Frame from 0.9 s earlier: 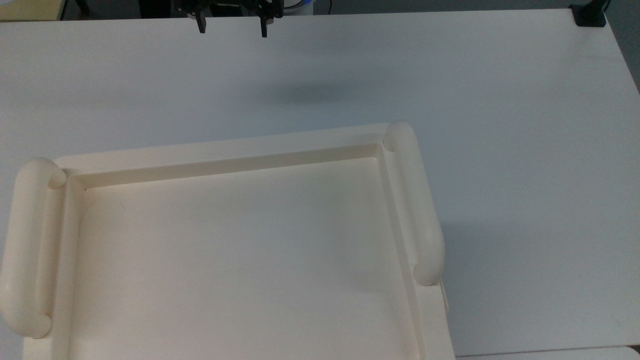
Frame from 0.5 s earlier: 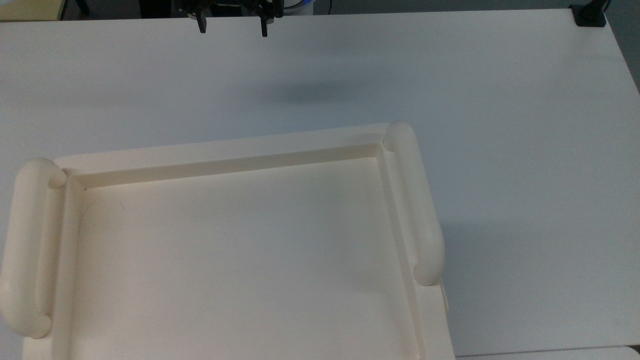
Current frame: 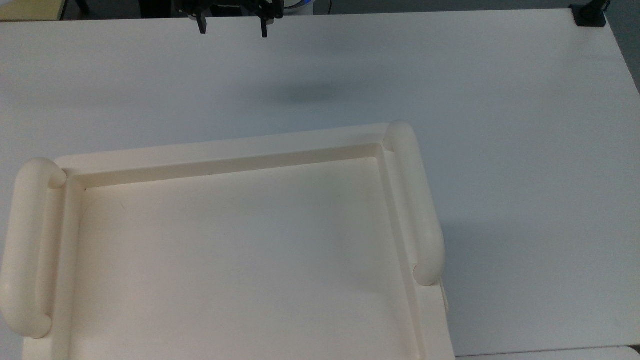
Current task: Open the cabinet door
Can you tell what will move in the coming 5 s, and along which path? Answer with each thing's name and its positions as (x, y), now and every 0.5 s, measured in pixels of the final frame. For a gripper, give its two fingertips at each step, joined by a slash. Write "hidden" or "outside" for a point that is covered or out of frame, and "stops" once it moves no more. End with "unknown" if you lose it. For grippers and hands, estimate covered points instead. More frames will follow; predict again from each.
cream cabinet door: hidden hidden hidden hidden hidden hidden hidden hidden hidden (238, 164) (230, 152)
gripper: (209, 34)/(265, 37) (216, 37)/(272, 36) (221, 43)/(285, 41) (242, 78)/(311, 74) (284, 125)/(345, 120) (302, 153)/(362, 146) (318, 173)/(355, 169) (327, 173)/(351, 170) (332, 173)/(343, 172) (328, 159)/(339, 158) (290, 113)/(316, 112)

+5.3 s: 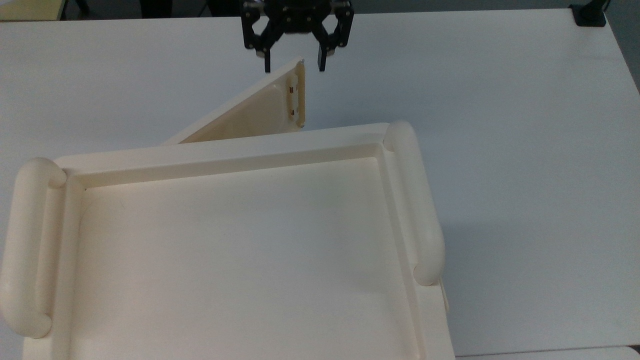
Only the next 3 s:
cream cabinet door: (221, 139) (203, 125) (191, 119) (175, 117) (116, 115) (112, 116) (120, 114)
gripper: (271, 65)/(321, 64) outside (274, 23)/(341, 23) (219, 55)/(285, 61) (178, 49)/(243, 57) (209, 60)/(268, 65) (230, 55)/(286, 57)

